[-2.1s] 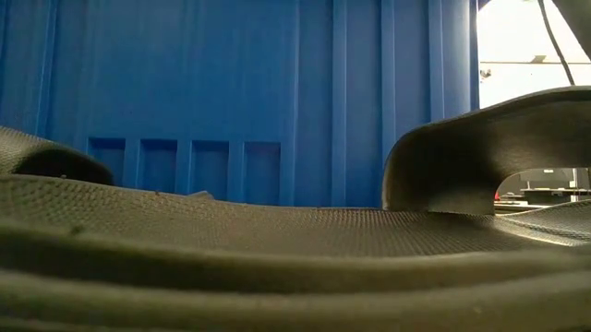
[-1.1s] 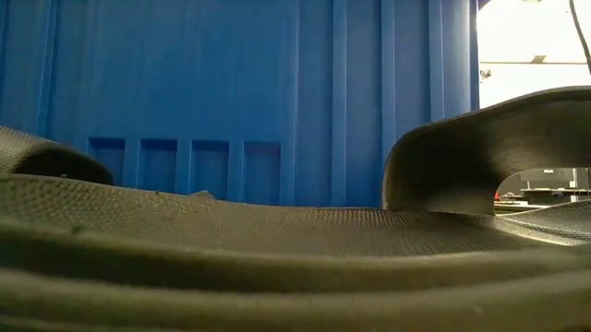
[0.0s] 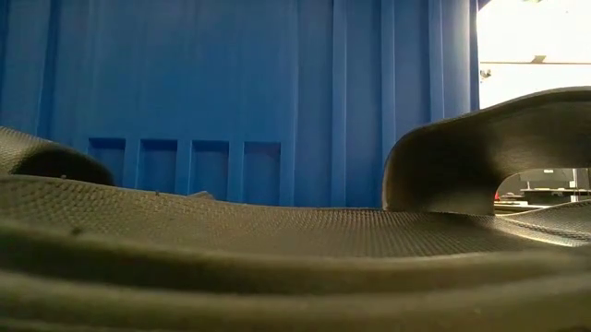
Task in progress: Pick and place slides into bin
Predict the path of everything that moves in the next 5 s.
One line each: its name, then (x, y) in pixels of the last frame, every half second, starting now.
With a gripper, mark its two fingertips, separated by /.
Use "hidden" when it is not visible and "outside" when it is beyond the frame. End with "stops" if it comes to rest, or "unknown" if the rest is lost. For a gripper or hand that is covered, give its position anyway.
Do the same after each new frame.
black slide sandal: (342, 238) (342, 238) (342, 238) (342, 238) (342, 238) (341, 240) (343, 223) (346, 198) hidden hidden hidden

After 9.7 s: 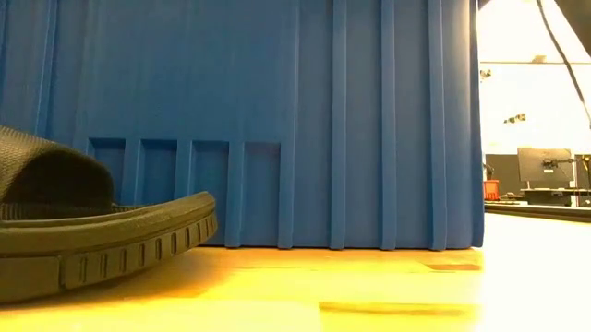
black robot gripper: outside outside outside outside outside outside outside outside (153, 6)/(152, 0) (51, 74)/(51, 0) (41, 165)/(1, 35)

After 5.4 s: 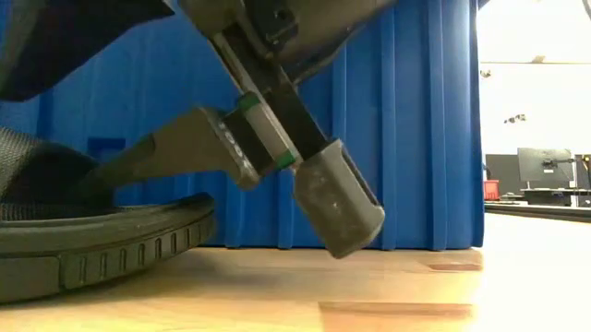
black slide sandal: (76, 219) (73, 165) (78, 102) hidden hidden hidden hidden hidden hidden hidden hidden
blue plastic bin: (240, 122) (240, 122) (240, 122) (240, 122) (240, 122) (240, 122) (240, 122) (240, 122) (240, 122) (232, 122) (219, 122)
black robot gripper: (78, 189)/(4, 94) (48, 107)/(9, 55) (23, 41)/(14, 23) outside outside outside outside outside outside outside outside

